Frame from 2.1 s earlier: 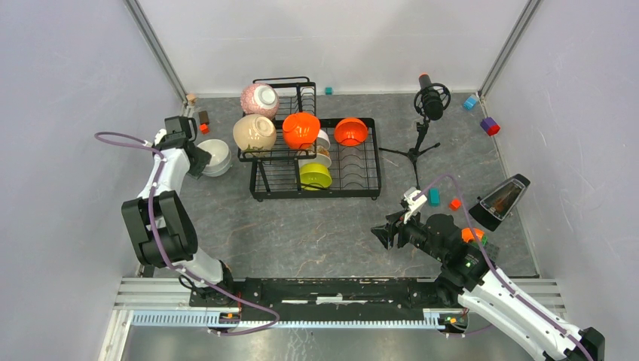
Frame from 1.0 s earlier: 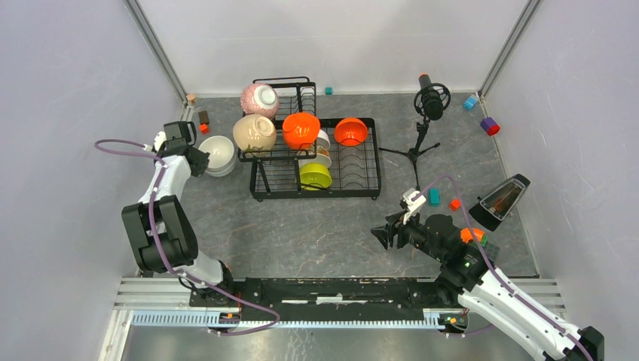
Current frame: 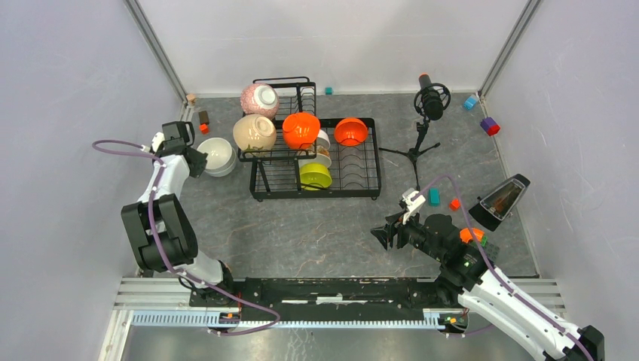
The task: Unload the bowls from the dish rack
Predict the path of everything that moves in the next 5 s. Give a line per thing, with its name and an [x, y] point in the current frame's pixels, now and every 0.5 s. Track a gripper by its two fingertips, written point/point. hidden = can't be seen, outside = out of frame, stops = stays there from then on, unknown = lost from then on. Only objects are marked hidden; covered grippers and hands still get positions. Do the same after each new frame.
robot's left gripper: [202, 168]/[202, 168] [203, 168]/[204, 168] [200, 171]/[207, 158] [186, 151]/[199, 128] [192, 163]/[211, 143] [192, 175]/[211, 155] [190, 176]/[209, 156] [193, 176]/[213, 157] stops
robot's right gripper: [371, 230]/[384, 219] [371, 230]/[384, 219] [371, 230]/[384, 219] [373, 225]/[389, 213] [362, 181]/[381, 172] [363, 150]/[384, 145] [358, 138]/[375, 127] [352, 124]/[367, 113] [357, 123]/[366, 115] [361, 120]/[363, 118] [364, 122]/[364, 122]

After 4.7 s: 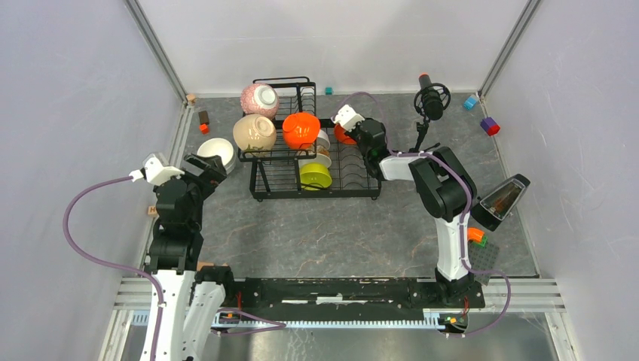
orange bowl: [350, 132] [353, 132] [355, 132] [356, 133] [358, 135] [358, 136] [359, 114] [364, 107] [370, 104] [372, 172] [374, 215]
robot's left gripper: [196, 175]/[217, 157] [196, 175]/[217, 157] [196, 176]/[216, 157] [196, 176]/[217, 157] [197, 177]/[218, 158] [198, 176]/[219, 158] [199, 175]/[219, 157] [199, 175]/[219, 157] [199, 175]/[219, 157] [208, 172]/[226, 153] [217, 149]/[237, 137]
robot's right gripper: [363, 120]/[364, 120] [365, 123]/[365, 123] [369, 126]/[369, 125] [371, 125]/[371, 124] [372, 128]/[373, 128] [372, 128]/[373, 127] [376, 110]/[376, 110] [381, 91]/[382, 91] [392, 103]/[393, 103] [389, 169]/[389, 169] [386, 209]/[386, 209]

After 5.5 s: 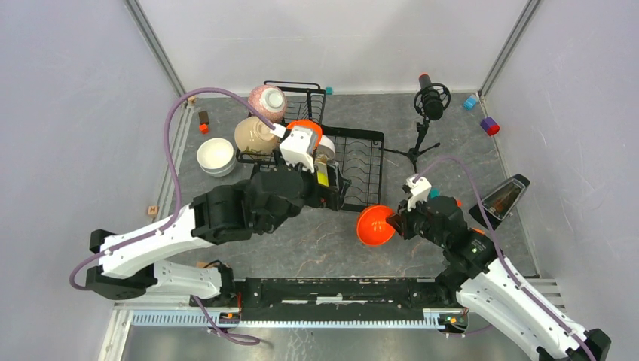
orange bowl: [376, 225] [376, 233] [374, 242] [373, 244] [369, 245] [349, 254] [321, 252] [281, 232] [255, 221] [234, 214] [220, 210]
robot's left gripper: [315, 169]/[348, 179] [329, 213]/[359, 227] [338, 227]/[364, 240] [345, 237]/[359, 245] [349, 237]/[349, 237] [329, 250]/[329, 250] [304, 252]/[304, 252] [266, 237]/[266, 237] [238, 231]/[238, 231] [214, 226]/[214, 226] [217, 229]/[217, 229]
robot's right gripper: [387, 218]/[388, 218] [386, 226]/[386, 225] [380, 235]/[381, 235] [381, 234]/[381, 234] [377, 238]/[381, 235] [372, 237]/[388, 223] [374, 224]/[395, 216] [372, 224]/[392, 214] [371, 228]/[391, 216] stops

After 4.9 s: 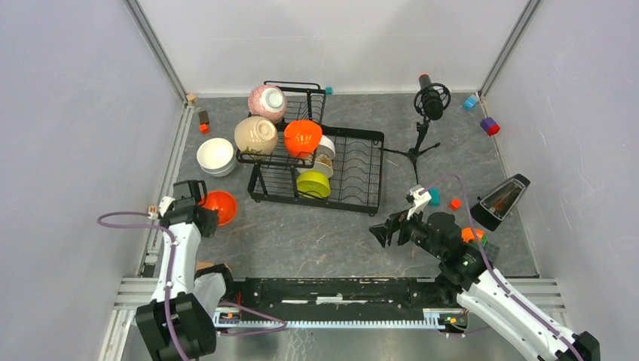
black wire dish rack: [312, 156] [312, 156] [312, 156] [312, 156] [312, 156] [312, 156] [312, 156] [312, 156] [312, 156] [316, 157] [324, 159]
orange bowl: [303, 139] [303, 139] [303, 139] [303, 139] [303, 139] [303, 139] [303, 139] [303, 139] [303, 139] [307, 140] [317, 142]
beige bowl: [256, 137] [256, 137] [256, 137] [256, 137] [256, 137] [256, 137] [256, 137] [256, 137] [256, 137] [260, 139] [269, 142]
lime green bowl: [313, 184] [313, 184] [313, 184] [313, 184] [313, 184] [313, 184] [313, 184] [313, 184] [313, 184] [318, 186] [327, 188]
robot's left gripper: [215, 226]/[215, 226] [218, 234]/[220, 227] [203, 218]/[210, 192] [185, 170]/[200, 146] [228, 135]/[257, 125] [229, 146]/[259, 141] stops
robot's right gripper: [369, 228]/[388, 217] [368, 230]/[386, 220] [370, 229]/[391, 220] [380, 212]/[406, 208] [382, 196]/[409, 193] [391, 182]/[419, 185] [393, 171]/[417, 177] [379, 172]/[398, 176] [376, 172]/[386, 173] [384, 174]/[385, 174] [396, 176]/[396, 176]

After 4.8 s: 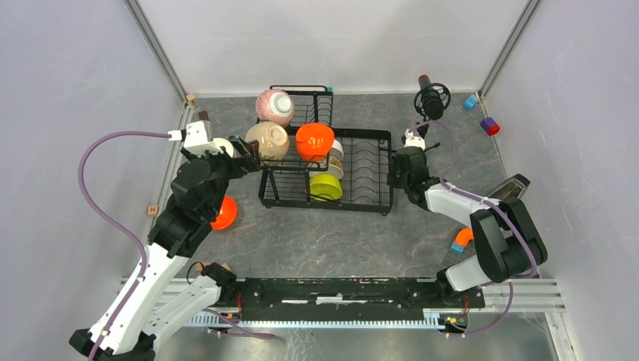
robot's right gripper: [392, 174]/[392, 174] [399, 178]/[399, 178] [396, 178]/[406, 180] [387, 176]/[404, 176] [371, 169]/[384, 164] [353, 152]/[361, 149] [342, 146]/[349, 146] [339, 147]/[343, 147] [336, 148]/[339, 149] [335, 146]/[337, 147] [333, 144]/[333, 145]

